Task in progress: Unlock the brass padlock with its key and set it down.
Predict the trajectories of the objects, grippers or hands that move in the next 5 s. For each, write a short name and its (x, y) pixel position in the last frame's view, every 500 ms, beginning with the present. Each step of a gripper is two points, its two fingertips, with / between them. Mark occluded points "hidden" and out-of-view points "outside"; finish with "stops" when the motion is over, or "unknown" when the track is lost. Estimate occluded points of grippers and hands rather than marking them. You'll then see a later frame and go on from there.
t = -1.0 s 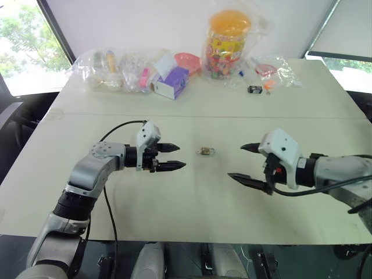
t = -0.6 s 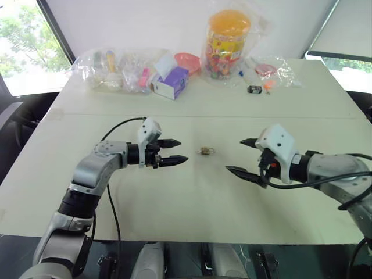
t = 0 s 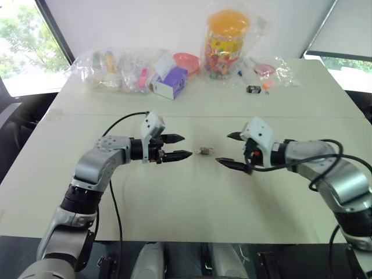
brass padlock: (207, 151) (205, 150) (204, 151) (214, 149) (218, 146) (216, 146) (216, 145) (217, 146) (217, 153) (216, 157) (214, 160)
small metal key: (198, 152) (196, 151) (196, 151) (206, 149) (209, 146) (206, 146) (205, 144) (206, 145) (206, 152) (204, 156) (202, 160)
left gripper: (185, 138)/(193, 153) (187, 139)/(194, 155) (187, 139)/(195, 156) (188, 138)/(195, 153) (195, 139)/(201, 150) (202, 141)/(205, 148) (206, 142)/(208, 145) (207, 144)/(208, 146) (206, 148)/(207, 151) (201, 141)/(205, 148) (197, 136)/(203, 147)
right gripper: (227, 136)/(215, 159) (204, 138)/(196, 155) (198, 145)/(195, 158) (209, 145)/(207, 153) (212, 141)/(210, 151) (209, 140)/(208, 150) (208, 137)/(207, 148) (208, 138)/(207, 149) (208, 145)/(208, 156) (206, 149)/(206, 161) (204, 153)/(205, 164)

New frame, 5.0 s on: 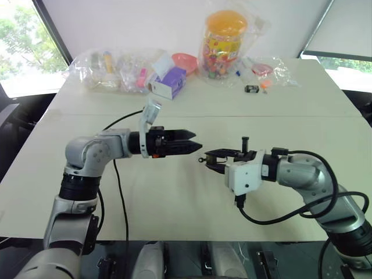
brass padlock: (214, 160) (214, 158) (214, 158) (214, 156) (213, 155) (208, 153) (209, 155) (209, 151) (207, 151) (223, 148) (218, 149)
small metal key: (202, 160) (202, 158) (202, 157) (202, 156) (201, 155) (196, 154) (197, 155) (198, 151) (196, 151) (214, 148) hidden
left gripper: (196, 135)/(203, 146) (203, 149)/(210, 164) (209, 153)/(212, 159) (209, 154)/(212, 158) (208, 153)/(210, 157) (202, 152)/(205, 156) (204, 153)/(206, 157) (204, 149)/(207, 153) (202, 149)/(205, 153) (221, 147)/(223, 149) (218, 147)/(221, 150)
right gripper: (204, 153)/(205, 164) (204, 151)/(205, 163) (205, 151)/(205, 162) (205, 149)/(205, 161) (209, 144)/(211, 176) (221, 144)/(220, 148) (214, 141)/(213, 144) (214, 146)/(213, 149) (218, 155)/(217, 157) (234, 158)/(232, 160) (233, 158)/(231, 160)

